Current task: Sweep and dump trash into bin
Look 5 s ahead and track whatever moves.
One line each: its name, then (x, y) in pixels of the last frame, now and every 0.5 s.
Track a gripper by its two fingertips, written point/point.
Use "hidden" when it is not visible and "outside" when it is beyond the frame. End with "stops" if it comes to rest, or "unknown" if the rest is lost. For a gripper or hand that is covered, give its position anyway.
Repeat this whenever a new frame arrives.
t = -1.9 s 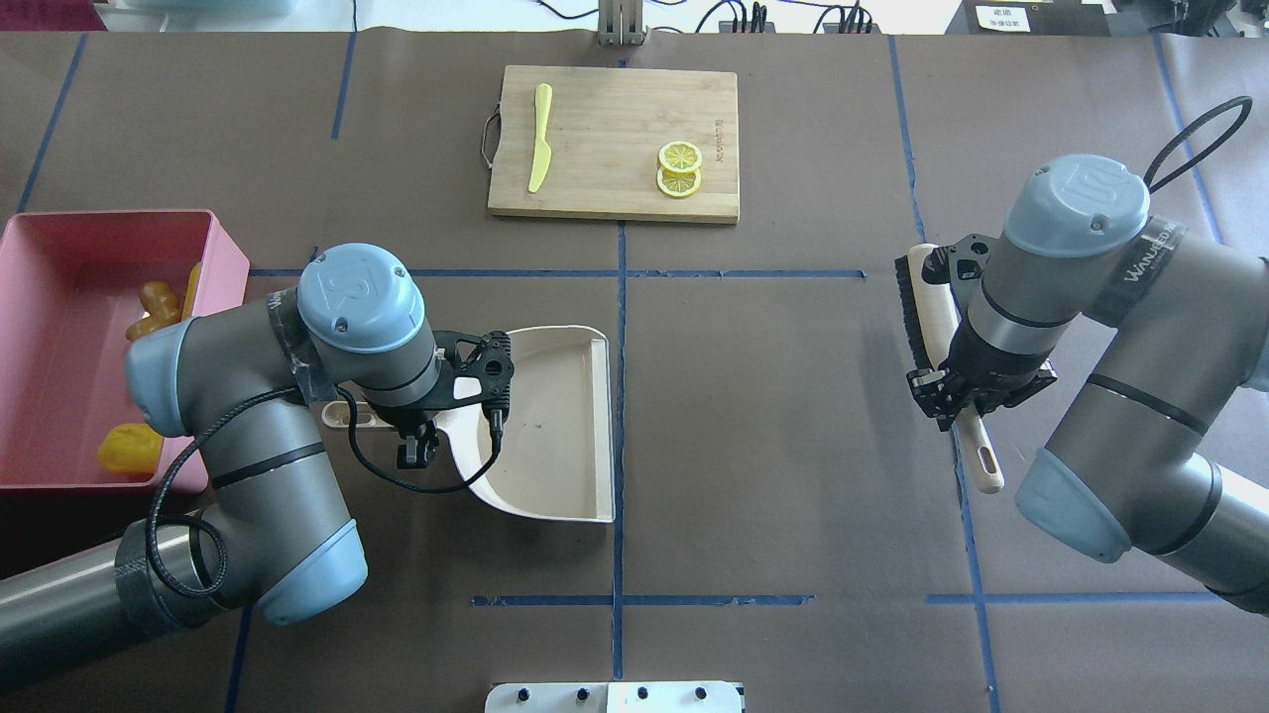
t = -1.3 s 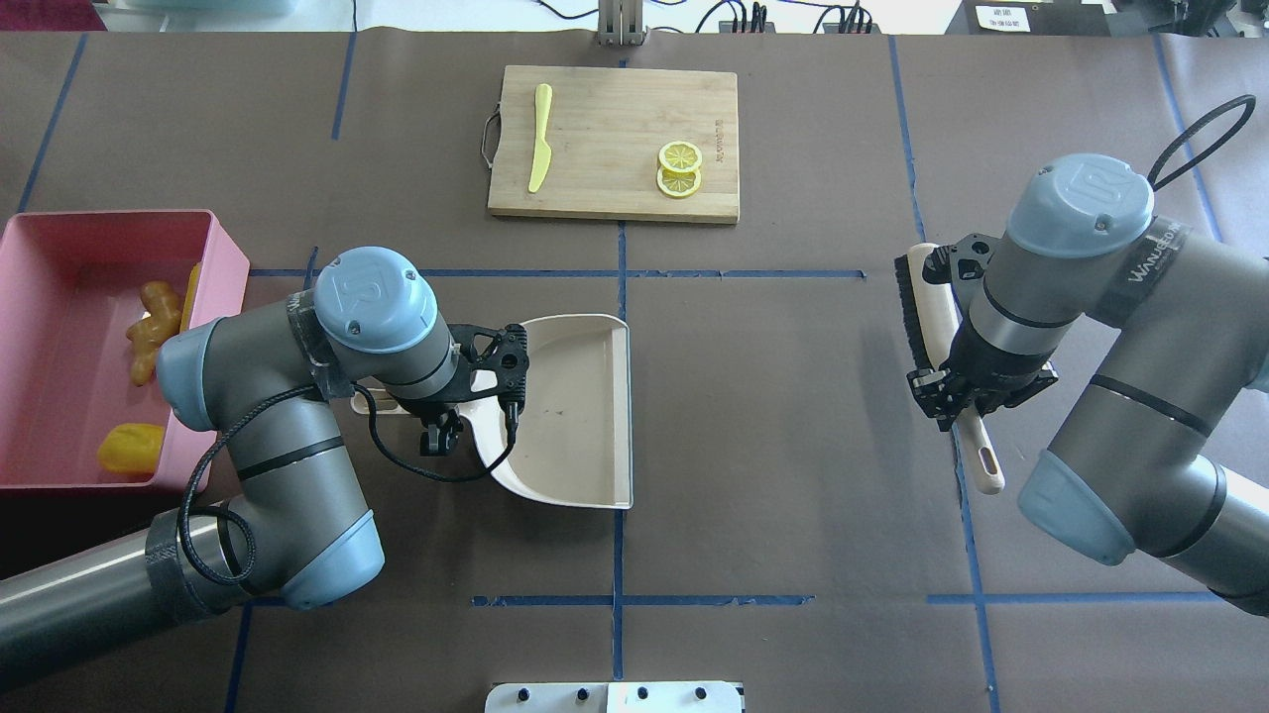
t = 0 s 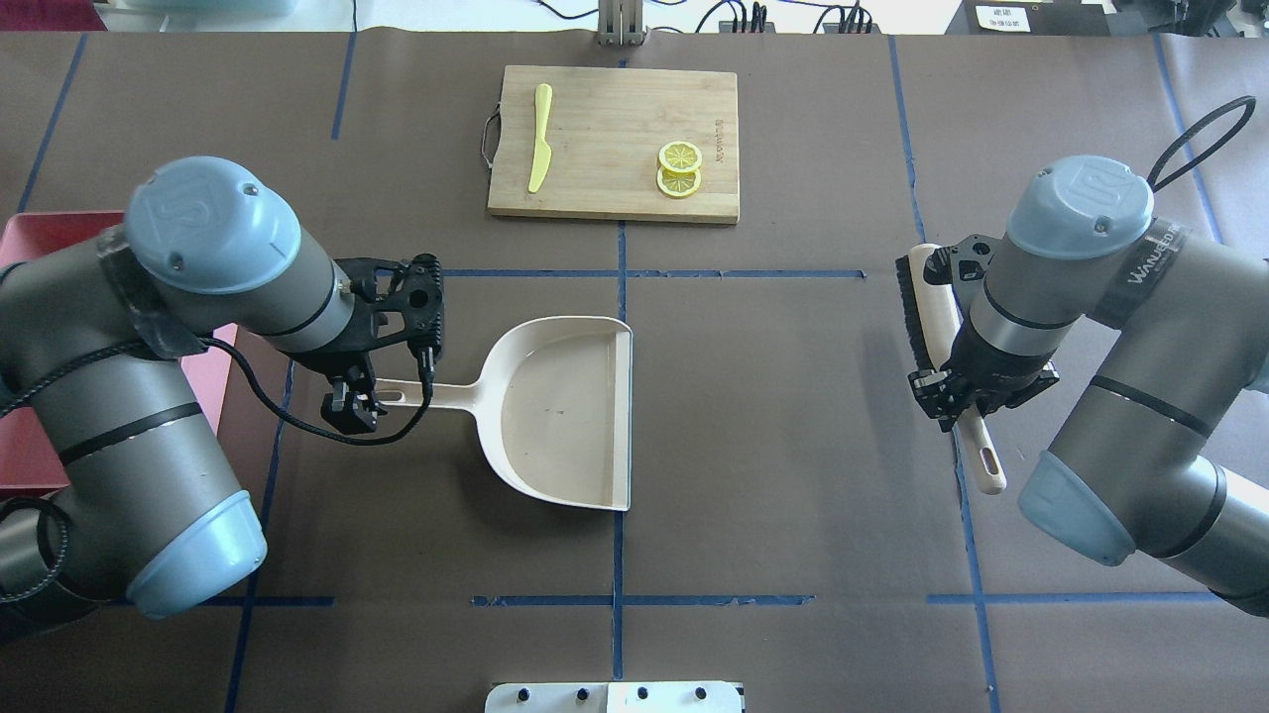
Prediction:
beige hand brush with black bristles: (944, 356) (944, 356) (944, 356) (942, 356) (941, 355) (983, 366) (1062, 386) (1140, 406) (1181, 419) (1187, 446) (1185, 456)
robot's left gripper: (380, 327)/(380, 408) (257, 284)/(292, 357) (68, 259)/(139, 313) outside outside outside stops
robot's right gripper: (941, 425)/(964, 422) (941, 426)/(964, 423) (940, 426)/(962, 423) (939, 425)/(961, 422) (937, 425)/(959, 421) (938, 423)/(960, 420) (1027, 456)/(1049, 452) (1134, 475)/(1156, 471) (1181, 485)/(1203, 481) (1187, 486)/(1231, 478) (1189, 413)/(1266, 403)

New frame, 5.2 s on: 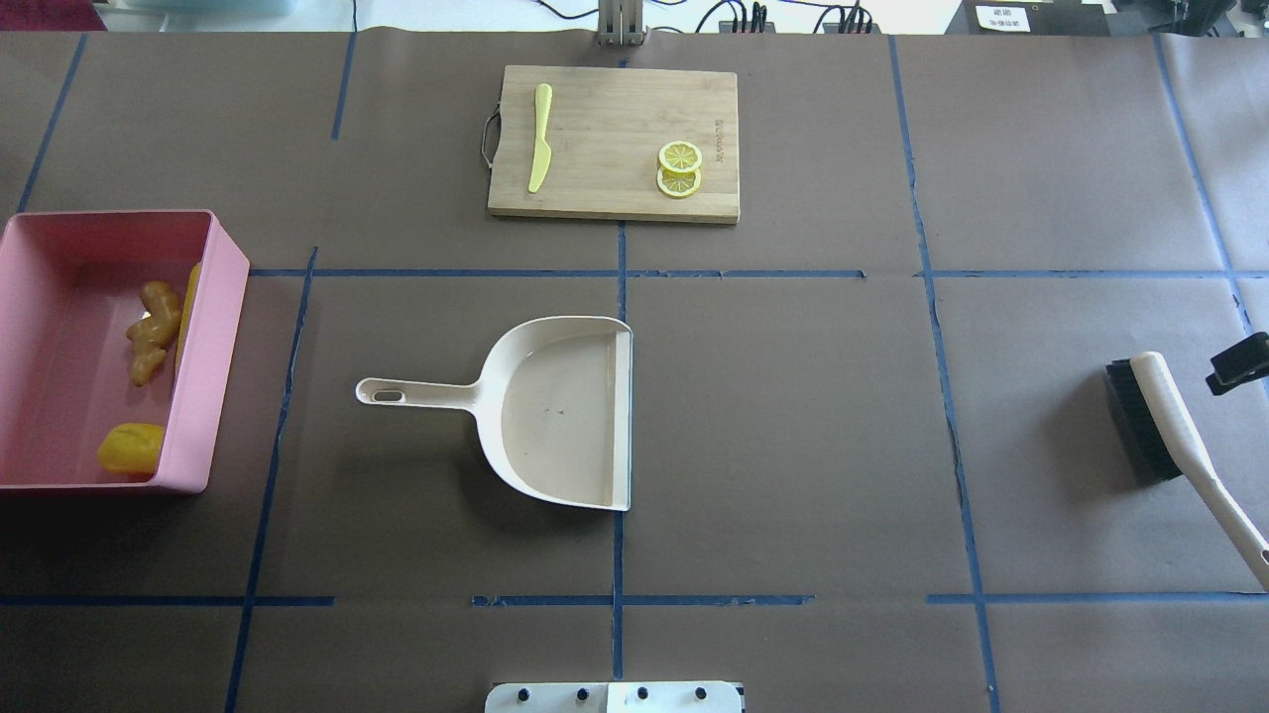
robot's right gripper: (1213, 388)/outside outside outside outside outside outside outside outside outside outside outside

